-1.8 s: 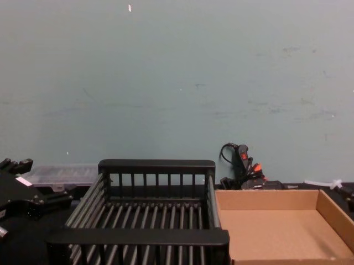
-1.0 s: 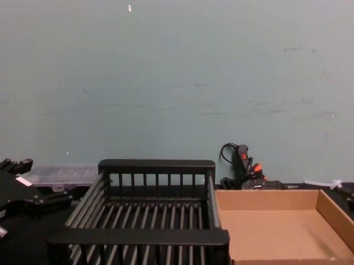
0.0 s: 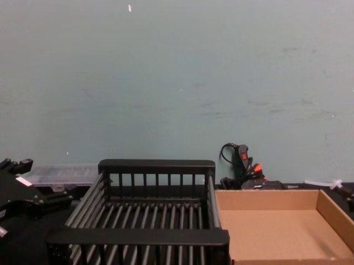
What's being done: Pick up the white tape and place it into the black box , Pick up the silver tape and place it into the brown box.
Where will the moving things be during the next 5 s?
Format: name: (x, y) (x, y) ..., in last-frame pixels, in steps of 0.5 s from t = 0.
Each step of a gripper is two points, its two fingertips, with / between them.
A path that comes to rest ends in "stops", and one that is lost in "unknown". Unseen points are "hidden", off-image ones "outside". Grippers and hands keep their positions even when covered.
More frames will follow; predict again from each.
right gripper: (337, 190)/(353, 168) (338, 190)/(353, 168) (339, 190)/(353, 168) (343, 206)/(353, 183) (346, 238)/(353, 213) outside outside outside outside outside outside

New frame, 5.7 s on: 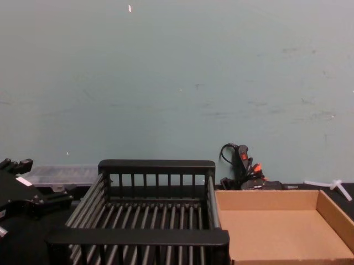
silver tape roll: hidden hidden hidden (344, 255) (332, 213) (312, 192) (296, 193) (289, 210) (286, 219) (287, 225) (289, 231)
right gripper: outside outside outside (348, 246)/(352, 242) (337, 201)/(342, 197) (316, 181)/(321, 177) (300, 183)/(305, 180) (293, 200)/(298, 196) (288, 207)/(295, 203) (282, 210)/(303, 200) (276, 212)/(311, 196)

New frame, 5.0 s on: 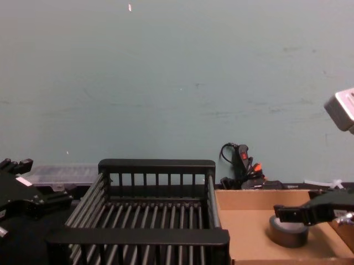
right gripper: (276, 212)/(311, 196) (275, 199)/(312, 182) (274, 185)/(313, 168) (274, 201)/(313, 180) (274, 235)/(313, 210) (267, 258)/(306, 246) outside outside outside outside outside

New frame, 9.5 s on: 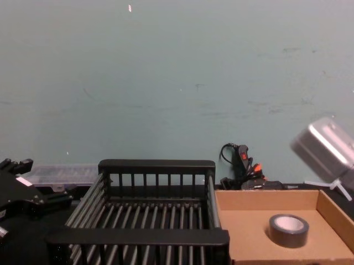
white tape roll: hidden hidden (233, 243) (228, 210) (209, 199) (191, 188) (170, 180) (157, 184) (152, 197) (154, 206) (156, 214)
right gripper: outside (242, 254)/(247, 252) (244, 218)/(249, 214) (237, 187)/(242, 183) (219, 178)/(223, 174) (201, 169)/(205, 166) (181, 162)/(185, 159) (168, 167)/(171, 164) (162, 178)/(168, 174) (158, 182)/(174, 171) (153, 187)/(180, 168)

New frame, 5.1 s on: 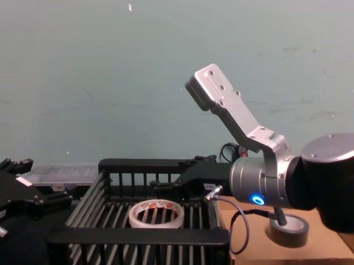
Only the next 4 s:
right gripper: (152, 188)/(181, 167) (157, 172)/(190, 145) (201, 146)/(239, 124) (228, 161)/(268, 139) (255, 175)/(297, 154) (276, 186)/(320, 166) stops

